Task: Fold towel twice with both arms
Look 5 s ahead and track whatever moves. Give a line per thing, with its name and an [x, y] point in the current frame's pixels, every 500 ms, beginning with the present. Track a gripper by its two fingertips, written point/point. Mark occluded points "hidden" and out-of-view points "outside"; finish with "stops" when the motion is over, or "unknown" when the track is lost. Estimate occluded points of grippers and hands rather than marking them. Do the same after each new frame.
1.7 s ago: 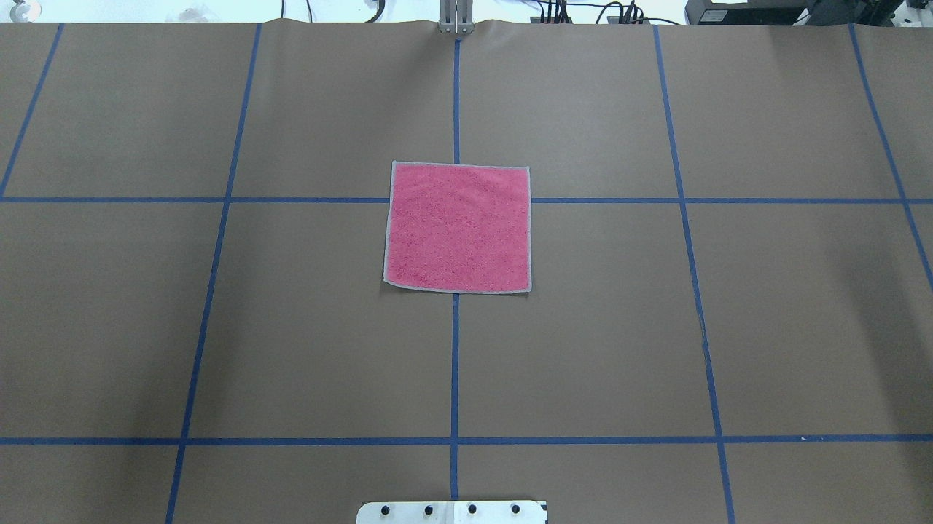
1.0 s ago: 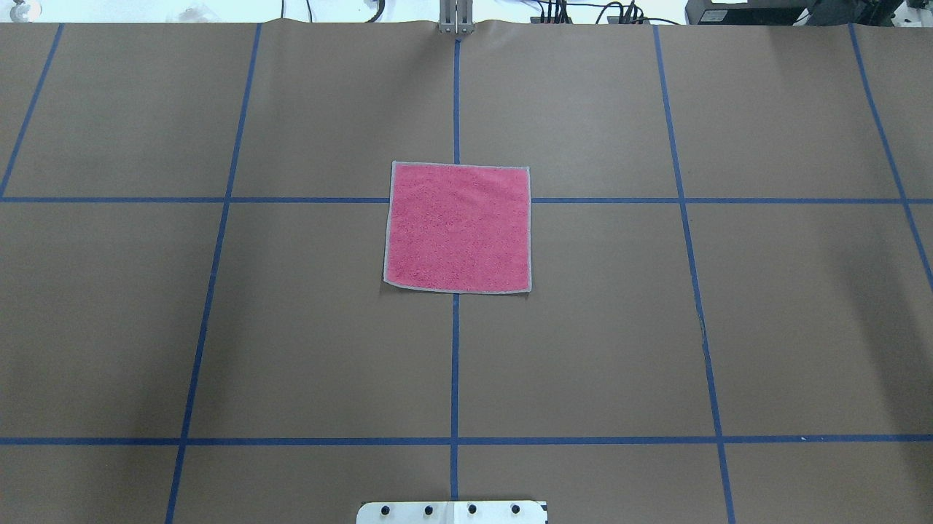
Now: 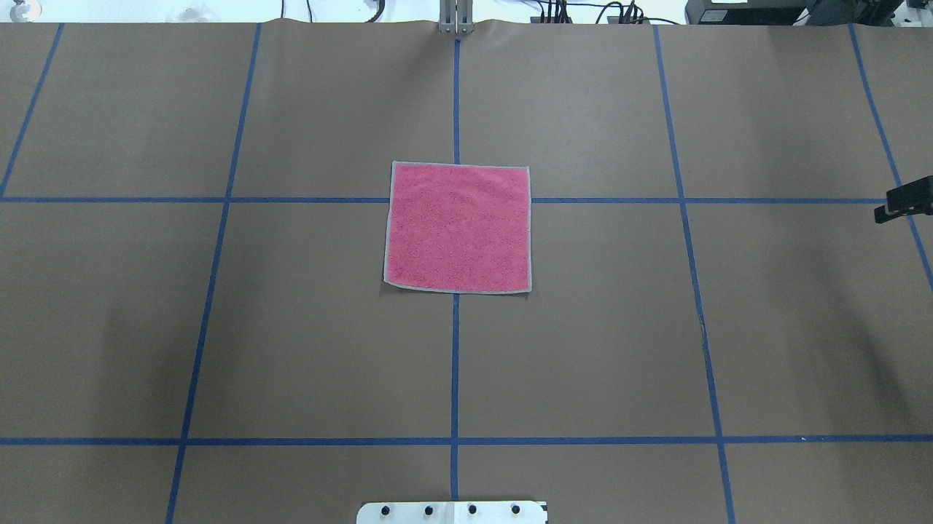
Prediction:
robot's left gripper: outside [49, 195]/[90, 200] [188, 225]/[235, 217] [275, 257]/[322, 238] [335, 285]/[379, 257] [381, 292]/[414, 264] [388, 288]/[410, 269] [387, 285]/[404, 271] [386, 283]/[399, 273] [387, 282]/[395, 276] [384, 282]/[384, 282]
robot's right gripper: [878, 218]/outside [758, 218]/[810, 234] [637, 229]/[688, 254] [582, 235]/[630, 267] [567, 235]/[609, 273] [559, 229]/[596, 269] [555, 232]/[592, 273] [552, 236]/[590, 276] [551, 237]/[589, 277] [551, 237]/[589, 278] [543, 257]/[583, 296]

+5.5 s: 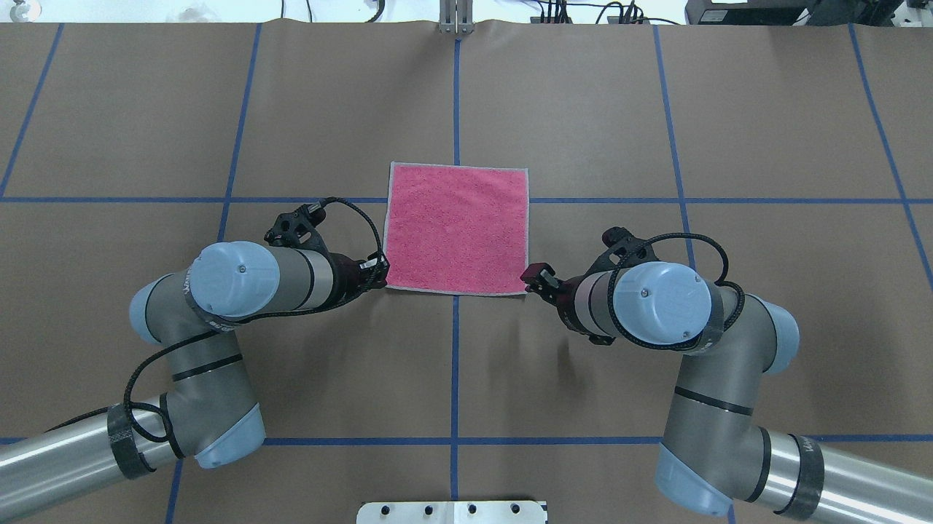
pink and grey towel: [458, 229] [458, 229] [458, 229] [458, 229] [458, 229] [458, 229] [458, 229] [458, 229] [456, 229] [454, 235] [452, 247]
robot's right gripper: [532, 288]/[571, 322] [528, 293]/[554, 319] [521, 293]/[541, 314] [521, 292]/[538, 310] [522, 291]/[538, 308] [520, 289]/[533, 302] [520, 289]/[531, 300] [522, 290]/[530, 298] [526, 286]/[526, 286] [525, 279]/[525, 279] [533, 286]/[533, 286]

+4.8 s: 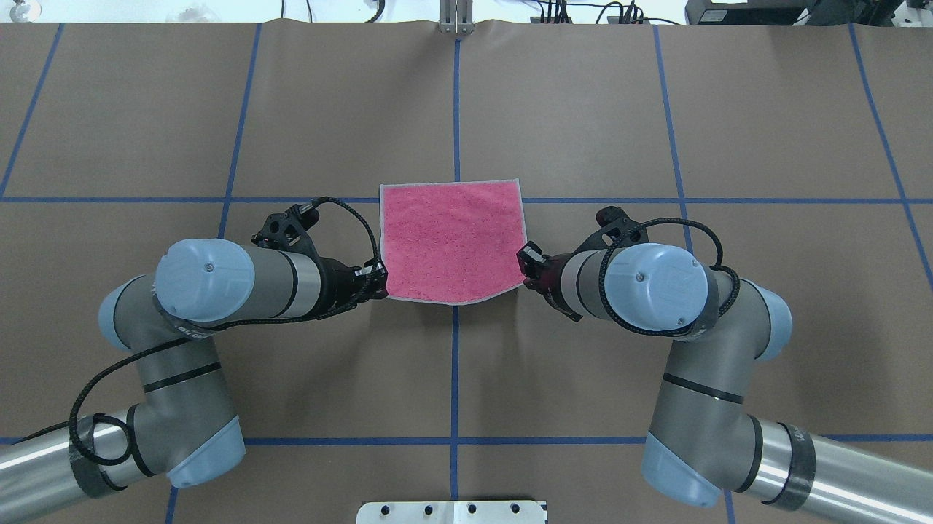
robot's left gripper: [385, 292]/[386, 292] [382, 300]/[382, 300] [381, 291]/[381, 291] [390, 256]/[390, 256] [392, 227]/[392, 227] [390, 216]/[390, 216] [387, 213]/[387, 213] [385, 210]/[385, 210] [384, 207]/[384, 207] [378, 210]/[385, 206] [361, 213]/[398, 187]
robot's right gripper: [530, 281]/[530, 281] [533, 288]/[533, 288] [536, 283]/[536, 283] [538, 261]/[538, 261] [537, 243]/[537, 243] [536, 228]/[536, 228] [534, 214]/[534, 214] [530, 209]/[530, 209] [527, 205]/[527, 205] [528, 204]/[528, 204] [518, 187]/[525, 193]

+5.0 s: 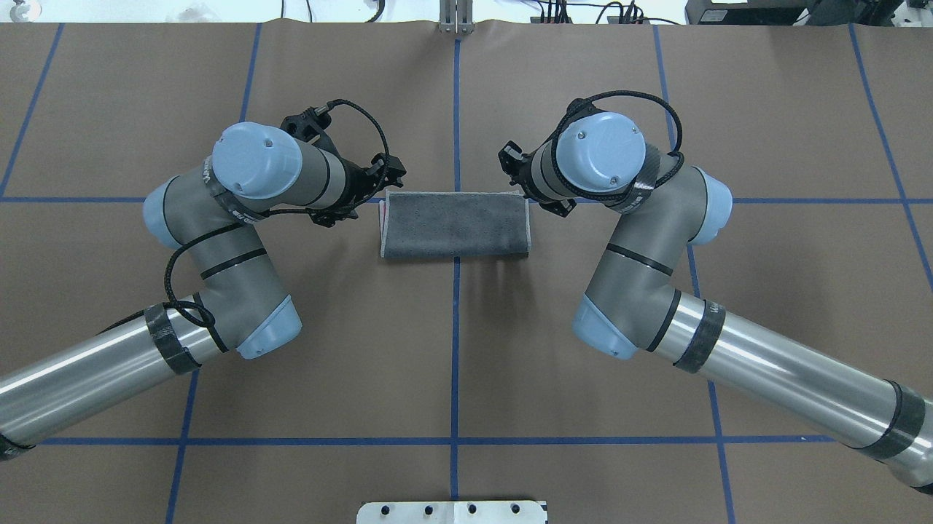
robot's left gripper: [360, 213]/[398, 186] [367, 220]/[409, 192] [360, 235]/[404, 210] [360, 245]/[397, 226] [365, 256]/[393, 243] [367, 259]/[391, 248] [369, 256]/[392, 245] [370, 256]/[394, 244] [377, 257]/[400, 244] stops
robot's right gripper: [517, 183]/[527, 193] [524, 163]/[563, 194] [572, 174]/[619, 196] [616, 180]/[669, 190] [649, 186]/[703, 189] [657, 186]/[711, 188] stops

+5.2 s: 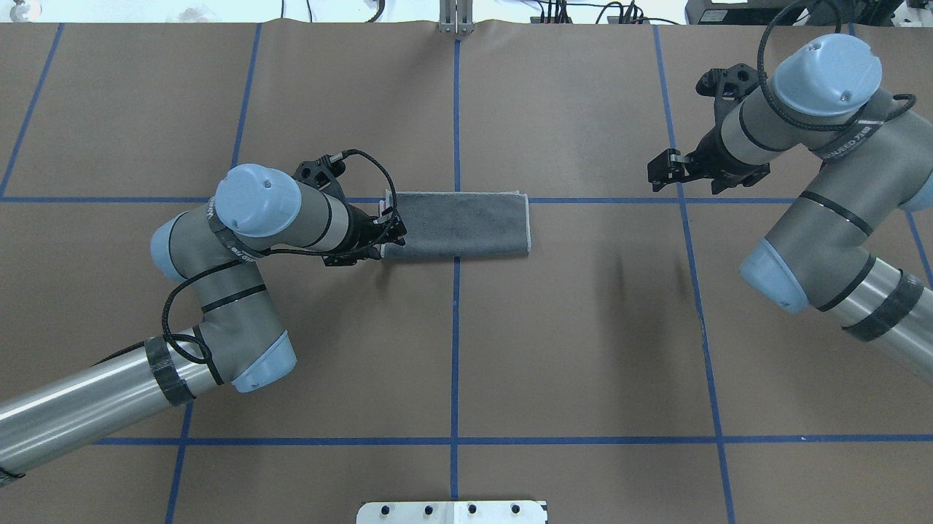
pink and grey towel: [455, 226] [455, 226] [456, 226] [458, 226] [458, 226] [452, 228] [425, 231] [388, 231] [357, 230] [364, 233] [375, 236]
robot's left gripper: [381, 255]/[403, 242] [378, 257]/[401, 244] [384, 255]/[396, 247] [385, 253]/[394, 248] [388, 251]/[391, 249] [386, 253]/[386, 253] [357, 249]/[357, 249] [311, 239]/[312, 239] [276, 232]/[277, 231] [291, 227]/[291, 227] [335, 224]/[335, 224]

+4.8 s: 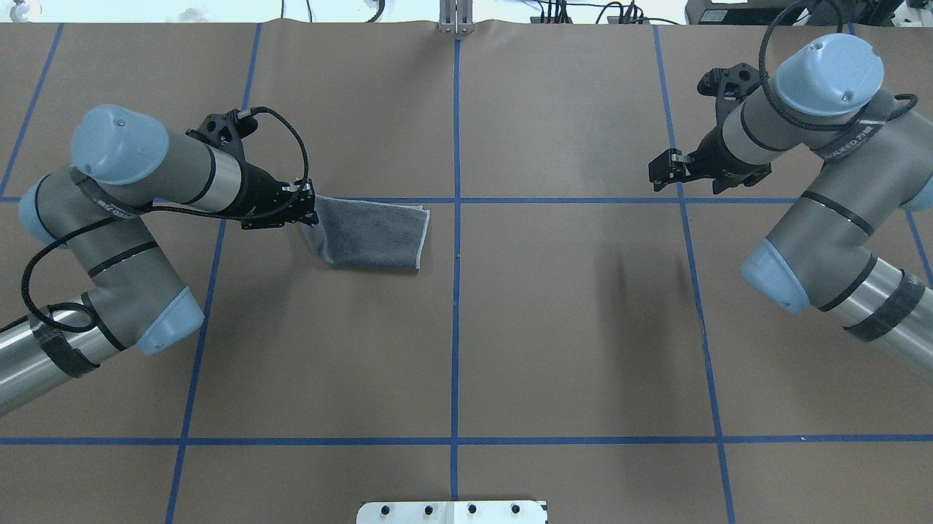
pink and grey towel: [367, 234] [385, 237] [398, 238] [404, 238] [409, 235] stops
robot's left gripper: [314, 221]/[314, 221] [359, 233]/[359, 233] [399, 240]/[399, 240] [418, 232]/[418, 232] [429, 218]/[429, 217] [443, 210]/[444, 210] [438, 208]/[449, 203] [426, 212]/[471, 190] [403, 206]/[455, 188] [273, 199]/[335, 203] [113, 173]/[175, 193]
robot's right gripper: [657, 187]/[712, 189] [658, 187]/[712, 189] [658, 187]/[712, 190] [658, 187]/[712, 190] [658, 187]/[713, 190] [658, 187]/[713, 190] [658, 187]/[712, 190] [658, 187]/[712, 189] [680, 183]/[735, 184] [795, 178]/[851, 171] outside

